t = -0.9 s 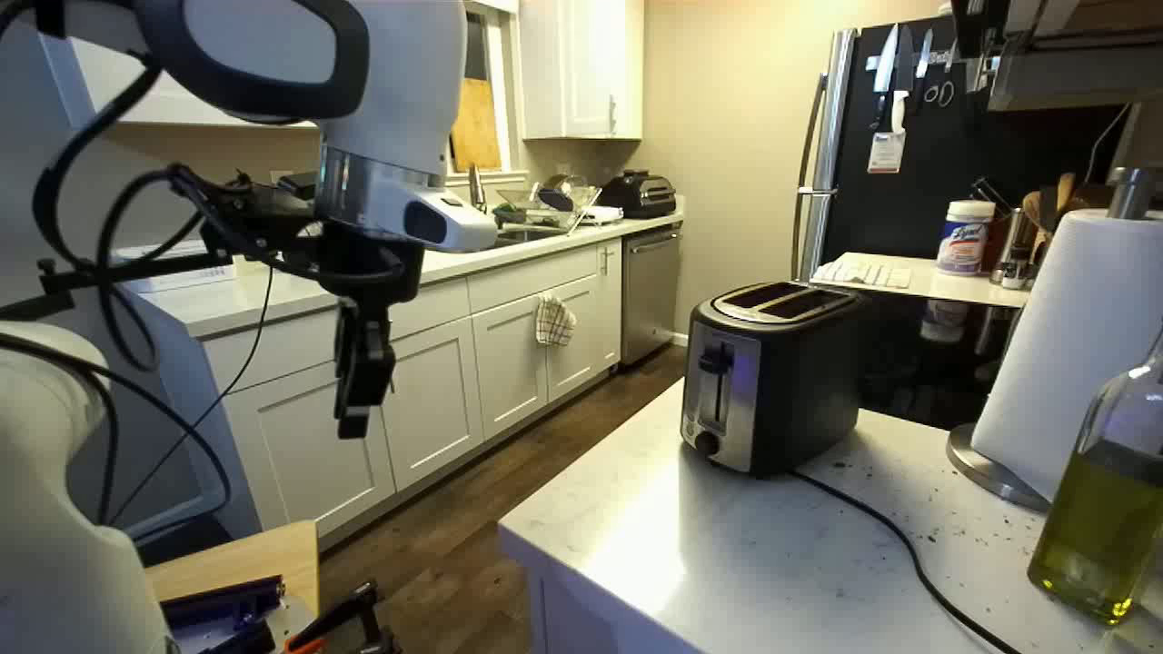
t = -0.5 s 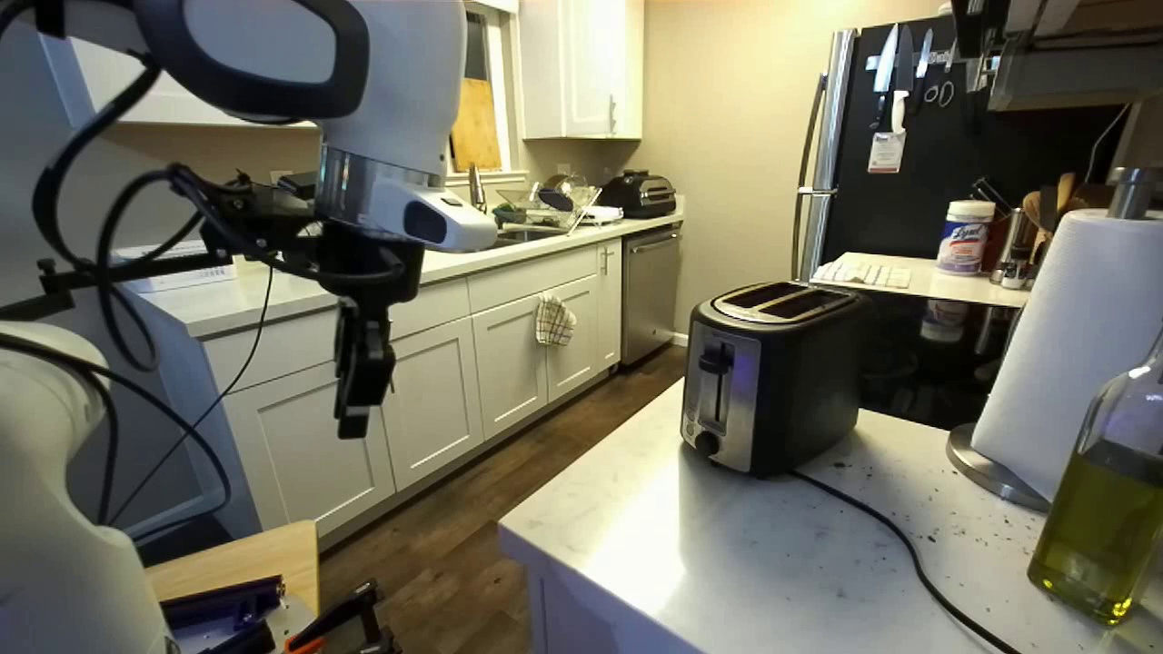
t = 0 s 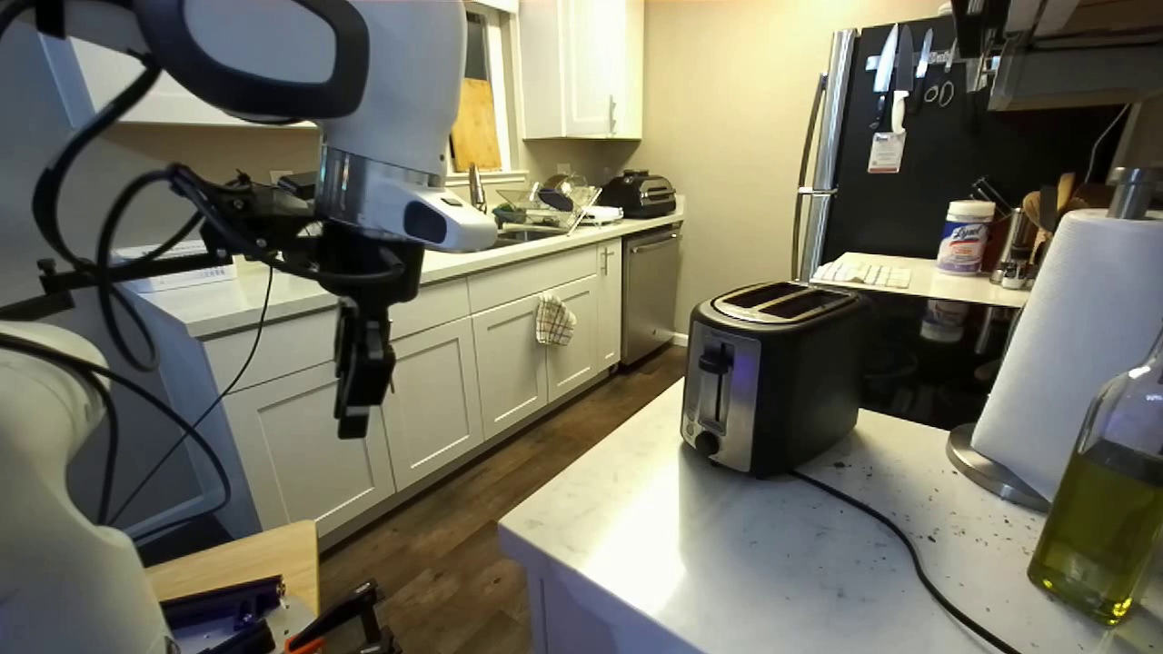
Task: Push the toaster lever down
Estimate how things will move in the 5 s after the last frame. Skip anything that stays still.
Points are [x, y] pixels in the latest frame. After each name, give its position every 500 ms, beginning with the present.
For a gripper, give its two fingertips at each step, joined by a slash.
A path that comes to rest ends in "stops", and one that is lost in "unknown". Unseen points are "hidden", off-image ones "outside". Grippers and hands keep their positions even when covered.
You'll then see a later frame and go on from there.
gripper: [351, 437]/[347, 419] [351, 437]/[347, 419] [351, 437]/[347, 419] [368, 436]/[362, 408] [530, 365]/[504, 331] [580, 360]/[549, 328] [585, 357]/[553, 325] [677, 352]/[633, 322] [736, 352]/[696, 331] [701, 352]/[688, 344] [702, 335]/[701, 334]

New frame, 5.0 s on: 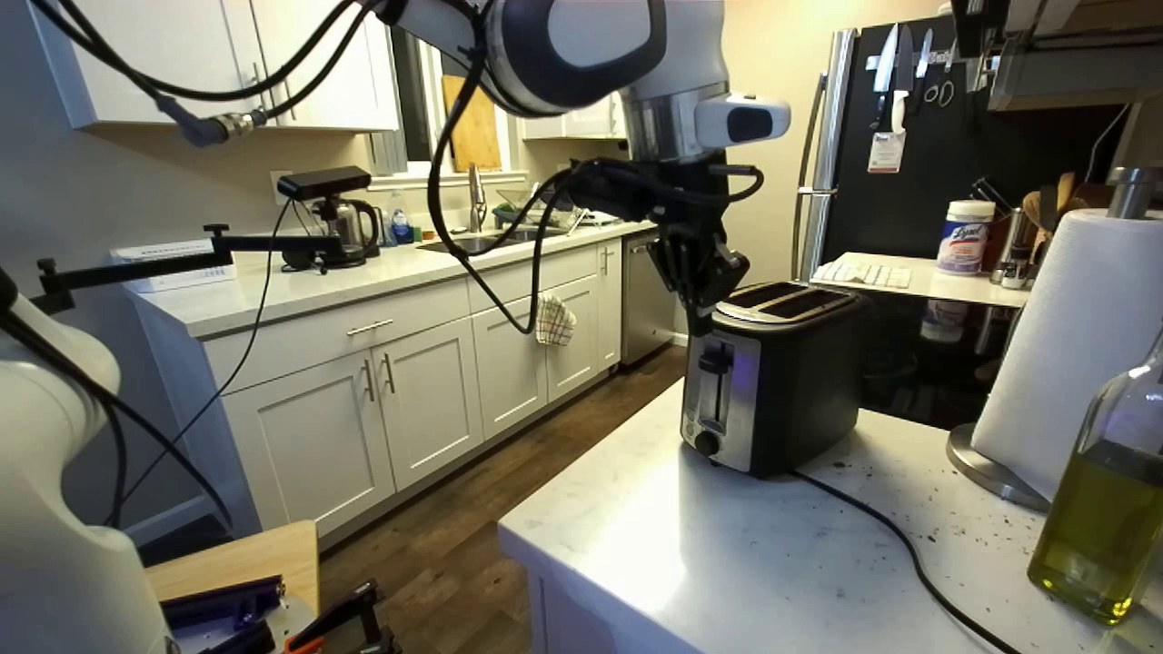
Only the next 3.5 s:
gripper: [702, 335]/[701, 334] [733, 337]/[732, 337] [736, 339]/[735, 339] [707, 341]/[706, 341] [702, 345]/[702, 345] [711, 362]/[711, 362] [719, 368]/[718, 368] [719, 372]/[718, 371]

